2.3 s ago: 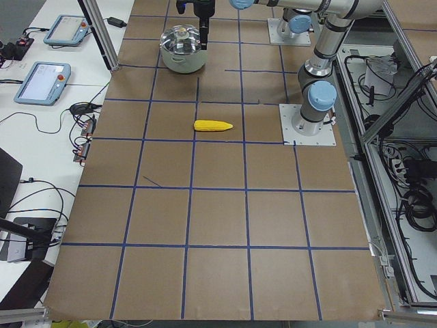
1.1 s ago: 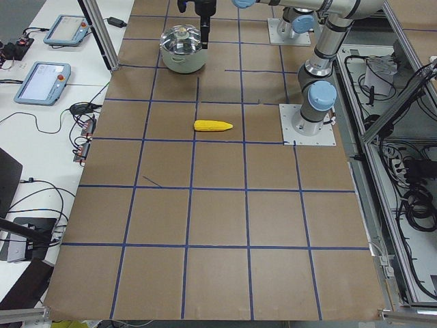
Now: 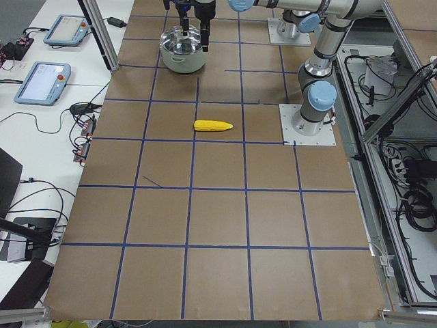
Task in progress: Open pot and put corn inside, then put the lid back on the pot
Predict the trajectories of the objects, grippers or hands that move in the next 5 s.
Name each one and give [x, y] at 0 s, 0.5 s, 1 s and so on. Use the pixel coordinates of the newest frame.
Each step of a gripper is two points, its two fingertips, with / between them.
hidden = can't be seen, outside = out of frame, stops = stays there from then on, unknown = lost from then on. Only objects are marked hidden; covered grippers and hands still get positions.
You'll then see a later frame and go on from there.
glass pot lid: [182, 39] [182, 39] [182, 39] [182, 39] [182, 39] [182, 39] [182, 39] [182, 39] [181, 34] [178, 17] [175, 0]
robot's left gripper: [206, 52]/[206, 38] [203, 58]/[204, 44] [199, 69]/[200, 55] [202, 86]/[203, 71] [207, 103]/[208, 88] [212, 108]/[212, 93] [215, 111]/[216, 96] [216, 113]/[217, 98] [213, 125]/[214, 110] [209, 131]/[210, 117] [206, 132]/[207, 123]
robot's right gripper: [186, 36]/[184, 26] [187, 40]/[185, 30] [188, 40]/[186, 31] [187, 39]/[184, 30] [183, 38]/[181, 28] [183, 39]/[181, 31] [184, 39]/[182, 32] [184, 39]/[182, 33] [183, 34]/[181, 29] [178, 8]/[177, 2] outside

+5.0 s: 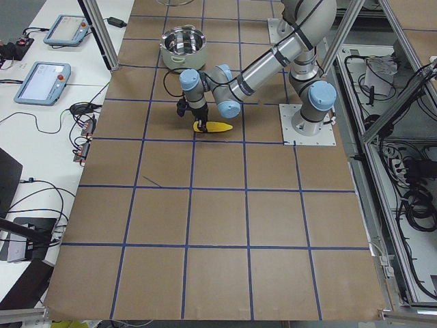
yellow corn cob: [212, 126] [207, 111] [198, 83] [192, 66] [188, 54] [184, 43] [183, 48] stops
glass pot lid: [175, 0] hidden hidden hidden hidden hidden hidden hidden hidden [177, 15] [179, 26]
robot's left gripper: [206, 132]/[207, 123] [201, 117]/[202, 112] [192, 84]/[192, 80] [181, 51]/[181, 47] [177, 40]/[178, 37] [176, 47]/[178, 40] [172, 47]/[176, 36] [180, 56]/[186, 43] [208, 51]/[212, 37] [213, 48]/[215, 34] [210, 48]/[211, 35]
robot's right gripper: outside outside outside outside outside outside outside outside outside [177, 18]/[178, 13] [179, 29]/[180, 24]

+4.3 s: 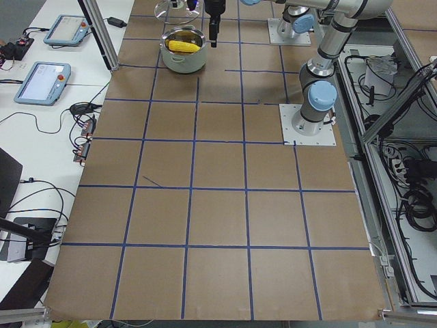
glass pot lid: [177, 10] [178, 22] [180, 33] [181, 37] stops
robot's right gripper: [177, 10]/[177, 4] [178, 26]/[179, 21] [180, 32]/[180, 26] [181, 34]/[181, 29] [181, 36]/[182, 30] [182, 38]/[182, 32] [182, 38]/[182, 33] [182, 38]/[183, 33] [182, 38]/[183, 32] [182, 38]/[183, 29] [181, 35]/[182, 25]

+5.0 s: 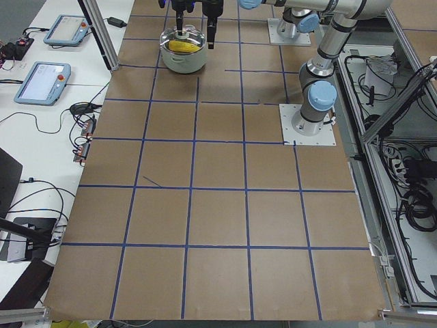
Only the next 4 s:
robot's right gripper: [181, 35]/[182, 25] [179, 21]/[180, 11] outside outside outside outside outside outside outside

